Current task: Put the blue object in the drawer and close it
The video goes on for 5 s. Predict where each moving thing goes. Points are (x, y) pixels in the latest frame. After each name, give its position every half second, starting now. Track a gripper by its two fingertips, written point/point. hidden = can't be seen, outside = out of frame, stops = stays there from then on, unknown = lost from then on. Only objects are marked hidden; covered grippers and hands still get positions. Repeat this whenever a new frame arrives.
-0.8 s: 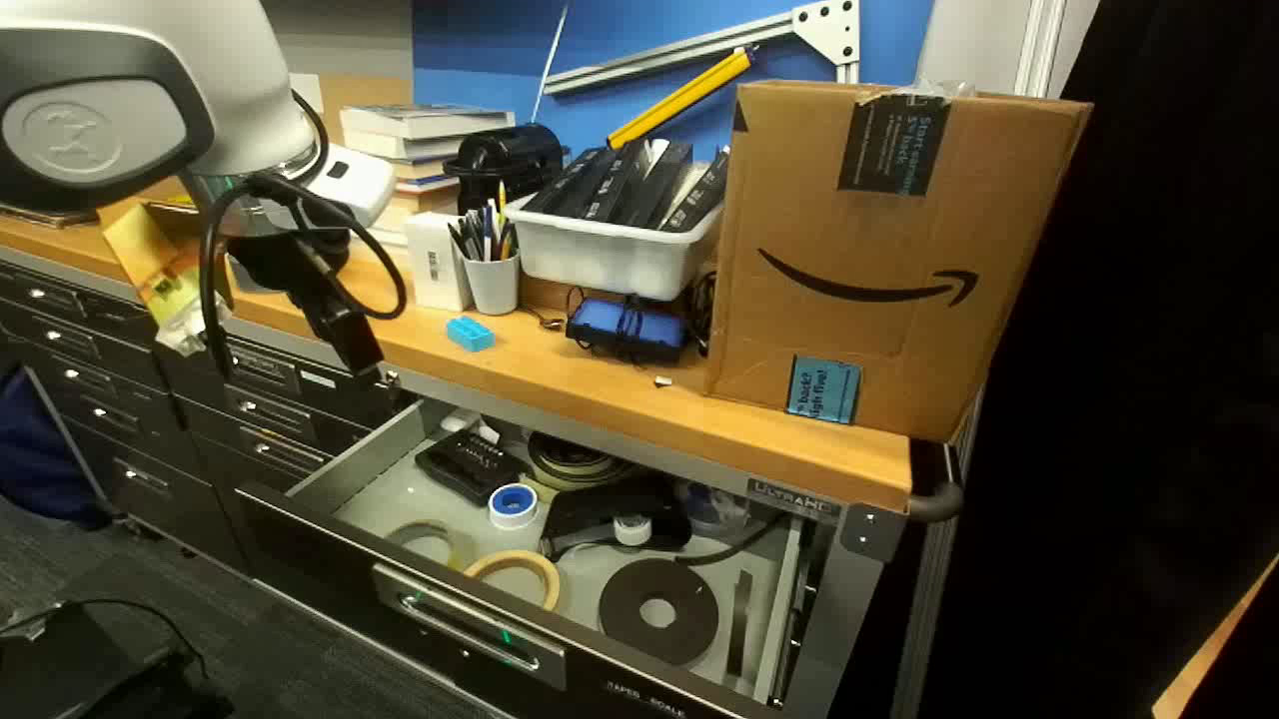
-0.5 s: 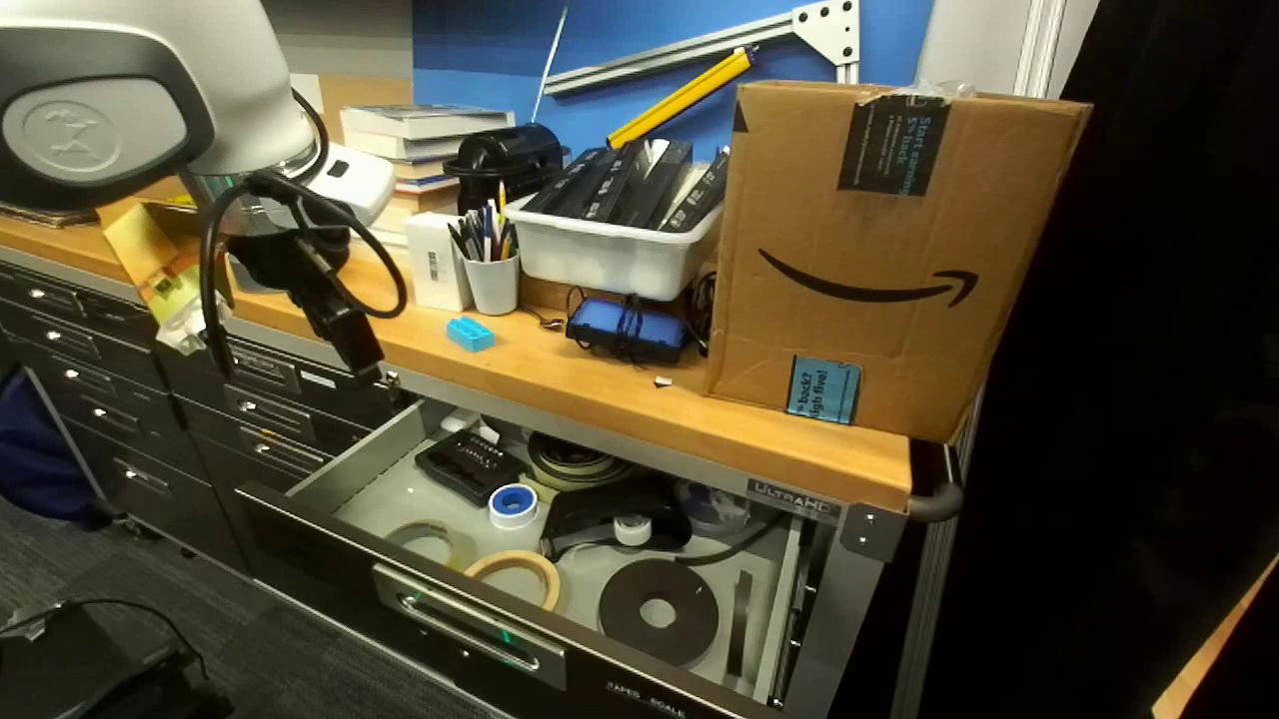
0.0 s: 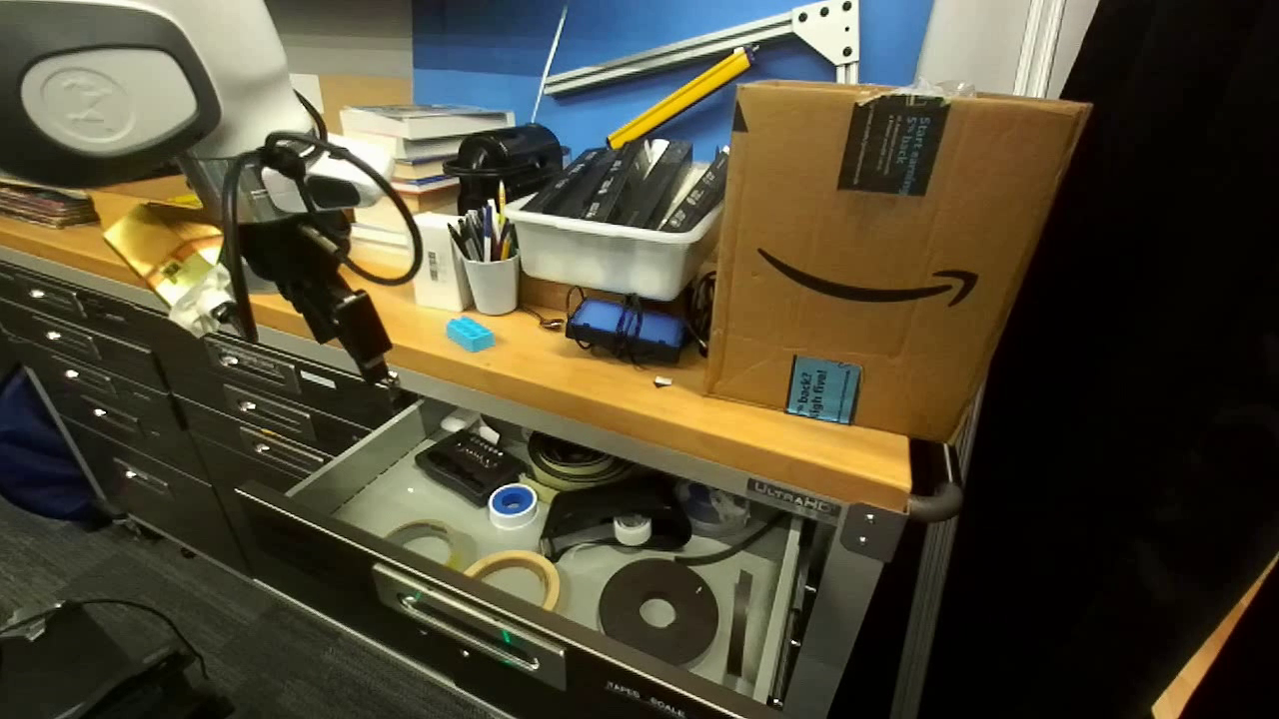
blue block: (470, 334) (470, 334) (470, 334) (470, 334) (466, 334) (456, 354) (439, 434) (447, 492) hidden hidden hidden
gripper: (377, 376)/(331, 340) (398, 318)/(345, 302) (448, 332)/(395, 322) (482, 340)/(432, 328) (490, 341)/(453, 330) (485, 361)/(448, 350) (468, 458)/(427, 438) (461, 496)/(414, 467) (457, 537)/(389, 505) (423, 665)/(340, 626) (442, 677)/(373, 630)

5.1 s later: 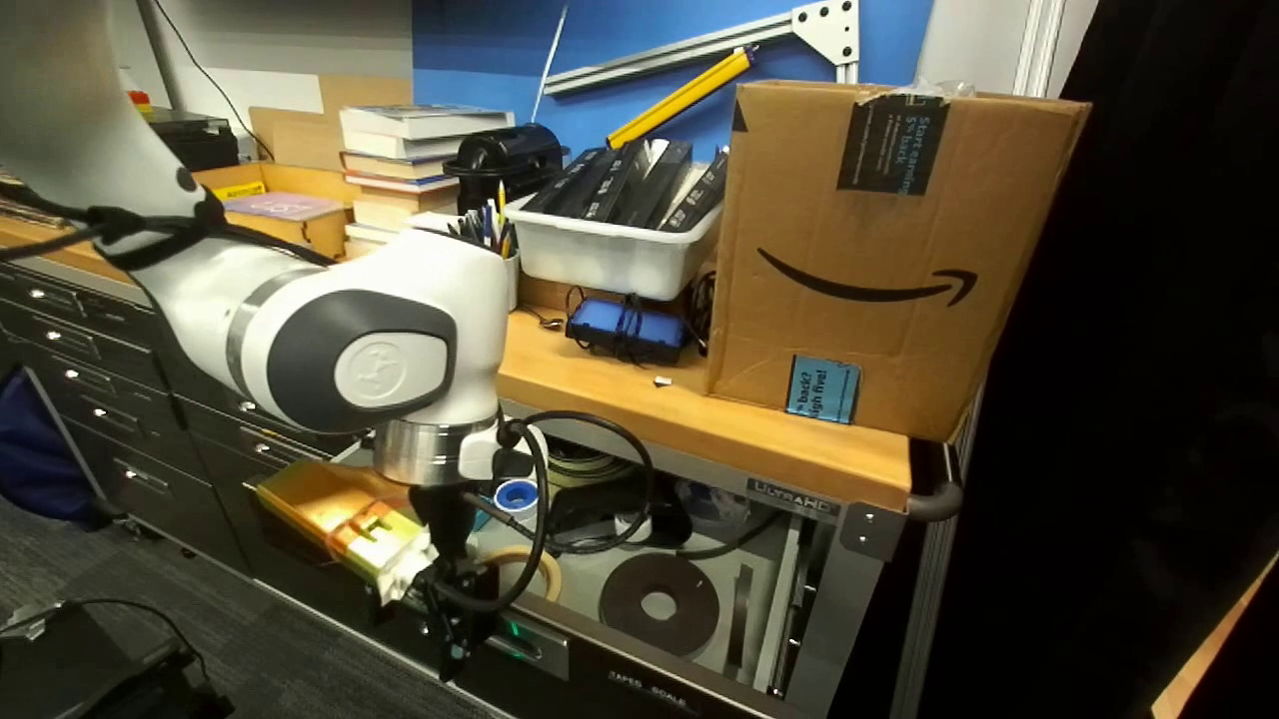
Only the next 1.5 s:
black drawer with metal handle: (548, 549) (586, 507) (610, 481) (610, 481)
gripper: (447, 673)/(381, 625) (531, 587)/(484, 542) (569, 532)/(534, 492) (549, 488)/(504, 453)

